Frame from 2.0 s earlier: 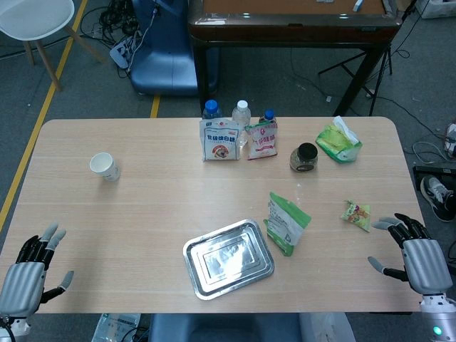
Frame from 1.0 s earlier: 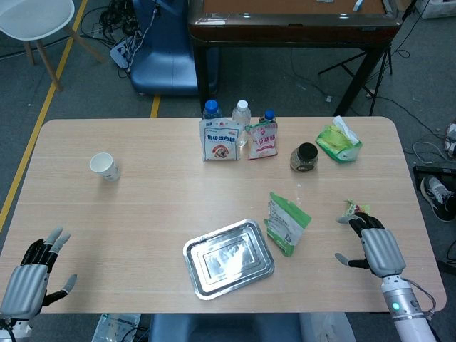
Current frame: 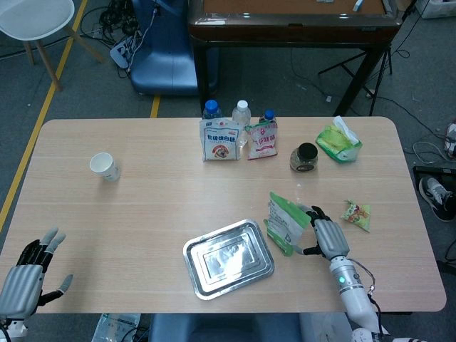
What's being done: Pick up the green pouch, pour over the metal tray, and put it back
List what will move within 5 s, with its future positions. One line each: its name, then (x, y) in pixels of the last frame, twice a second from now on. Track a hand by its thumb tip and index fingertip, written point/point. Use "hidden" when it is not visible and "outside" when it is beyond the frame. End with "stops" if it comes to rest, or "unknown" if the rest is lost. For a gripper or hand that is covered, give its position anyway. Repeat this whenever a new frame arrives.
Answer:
green and white pouch: (286, 223) (286, 222) (283, 219) (282, 217) (282, 216) (281, 217) (276, 214) (272, 211) (266, 210) (254, 215) (243, 229)
right robot hand: (294, 247)/(298, 205) (288, 240)/(290, 200) (286, 234)/(285, 195) (287, 232)/(286, 197) (288, 233)/(290, 201) (287, 238)/(290, 207) (286, 233)/(287, 212) (287, 226)/(286, 216) (284, 224)/(282, 216) (276, 223)/(271, 216) (265, 229)/(257, 223)

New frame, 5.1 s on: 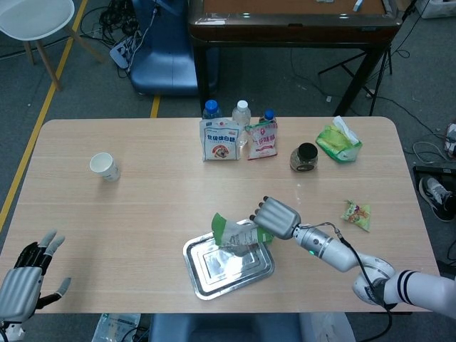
green and white pouch: (241, 232) (238, 238) (243, 237) (244, 242) (237, 230) (243, 232) (252, 224) (263, 219) (264, 223) (267, 226) (266, 229)
left robot hand: (69, 279)/(63, 237) (68, 279)/(61, 238) (66, 279)/(60, 238) (67, 281)/(61, 239) (67, 281)/(61, 239) (69, 281)/(63, 240) (73, 281)/(68, 240) (78, 281)/(74, 240) stops
right robot hand: (262, 230)/(254, 225) (255, 232)/(247, 227) (259, 232)/(251, 227) (259, 238)/(251, 233) (256, 228)/(248, 224) (262, 232)/(254, 227) (273, 229)/(266, 223) (284, 229)/(279, 222) (286, 233)/(282, 225) (289, 237)/(284, 225) (288, 241)/(281, 218)

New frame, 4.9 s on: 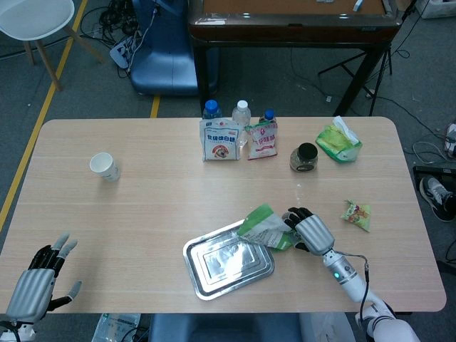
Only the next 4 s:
green and white pouch: (266, 229) (266, 231) (261, 233) (265, 233) (280, 235) (287, 241) stops
left robot hand: (81, 282)/(76, 241) (81, 282)/(77, 241) (81, 282)/(77, 241) (80, 283)/(76, 241) (80, 285)/(77, 244) (81, 284)/(78, 243) (79, 281)/(75, 240) (77, 275)/(73, 234) (76, 274)/(71, 232)
right robot hand: (289, 239)/(282, 218) (284, 248)/(277, 219) (271, 247)/(269, 218) (275, 241)/(274, 225) (286, 245)/(290, 225) (296, 256)/(291, 224) (308, 256)/(304, 215) (342, 248)/(345, 213) (370, 244)/(374, 220)

